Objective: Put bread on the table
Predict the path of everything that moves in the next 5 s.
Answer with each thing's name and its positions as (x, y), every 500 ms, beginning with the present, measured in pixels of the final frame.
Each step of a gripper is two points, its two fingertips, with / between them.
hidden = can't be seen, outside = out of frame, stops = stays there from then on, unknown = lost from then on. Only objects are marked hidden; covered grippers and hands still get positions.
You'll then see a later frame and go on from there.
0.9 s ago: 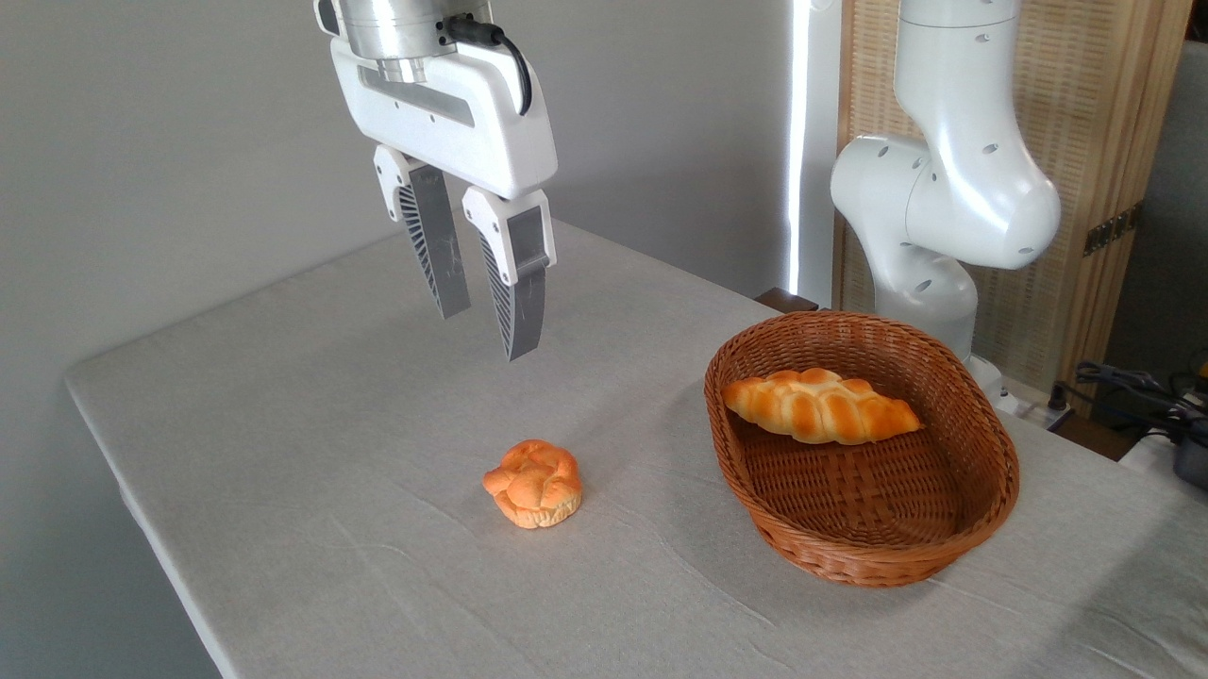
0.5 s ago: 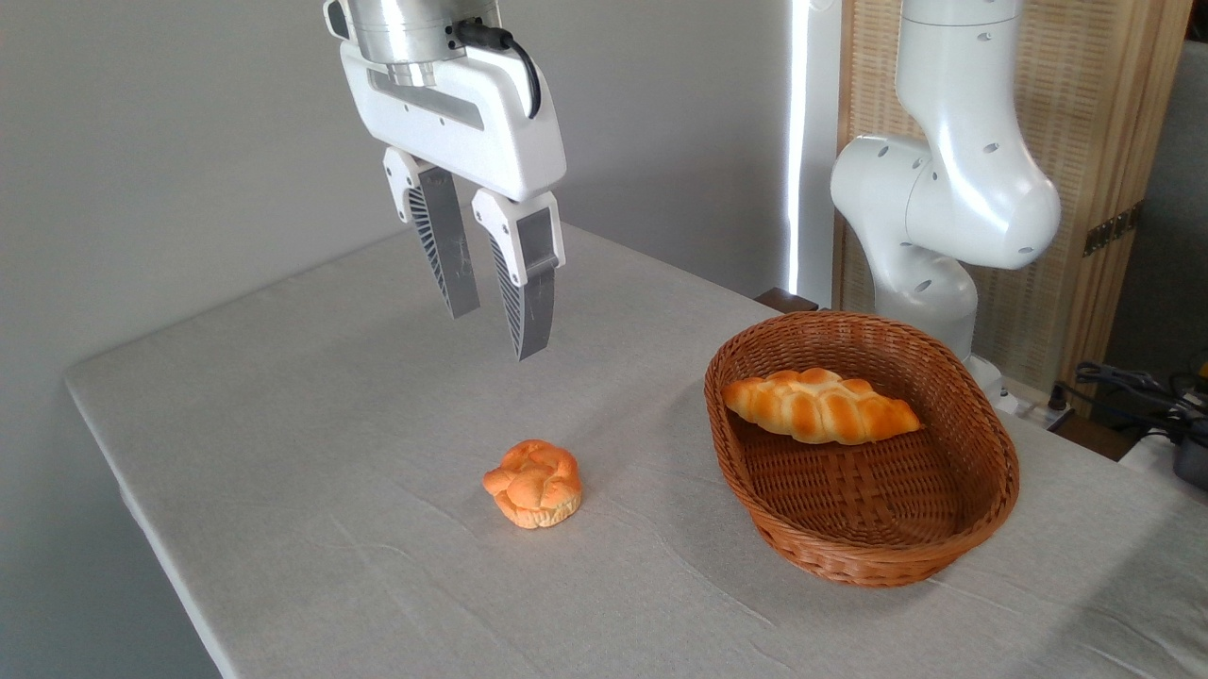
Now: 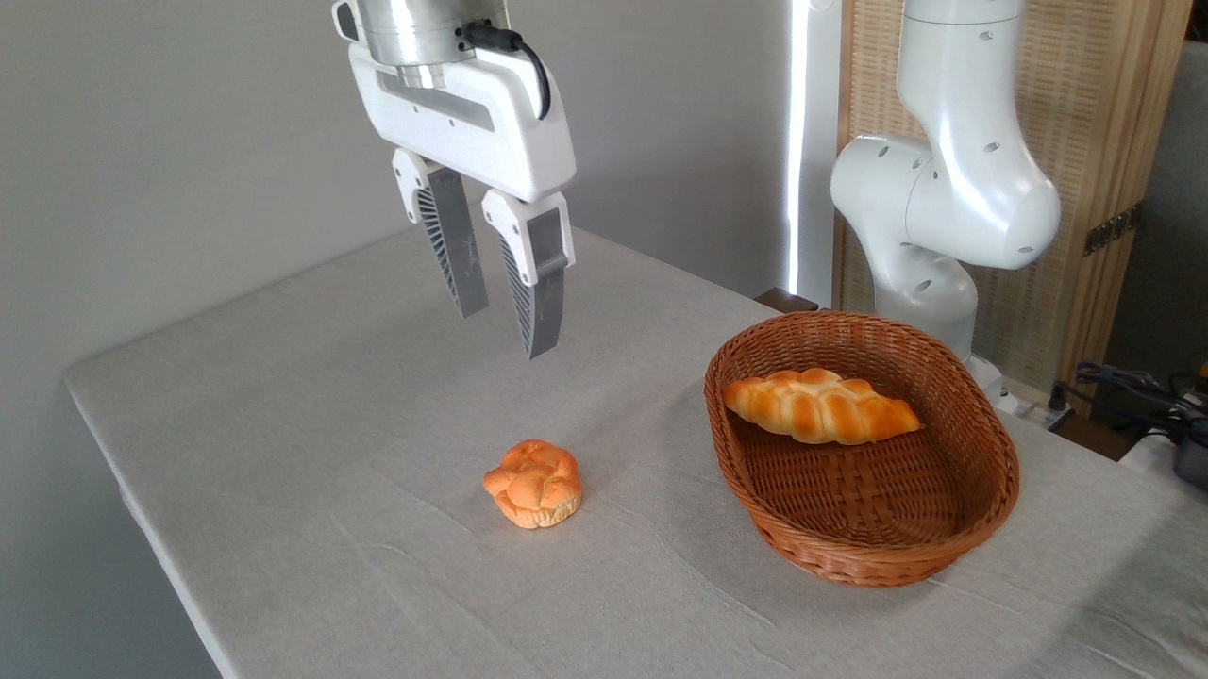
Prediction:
long braided bread: (821, 407) (821, 407) (821, 407) (821, 407) (821, 407) (821, 407) (827, 406) (841, 402) (818, 381) (621, 330) (488, 347)
robot gripper: (542, 355)/(474, 313) (644, 353)/(585, 302) (712, 383)/(671, 336) (780, 414)/(757, 371) (808, 428)/(793, 390) (808, 432)/(796, 400) (815, 430)/(805, 403) (832, 422)/(821, 396) (811, 396)/(801, 372) (619, 346)/(608, 324) (488, 366)/(477, 345)

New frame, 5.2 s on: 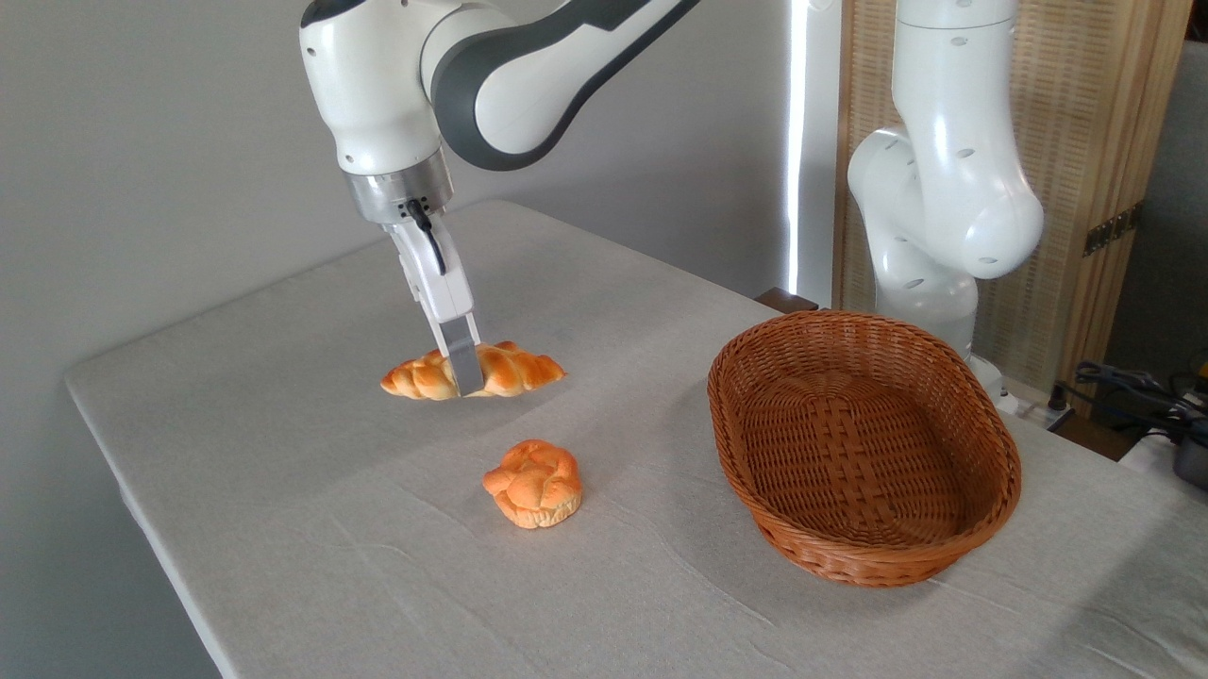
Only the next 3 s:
long braided bread: (474, 372) (470, 390) (467, 408) stops
robot gripper: (472, 392)/(462, 372) (473, 397)/(459, 372) (474, 401)/(455, 373) (472, 351)/(417, 307) (500, 332)/(439, 289) (513, 338)/(447, 300) (502, 345)/(435, 306)

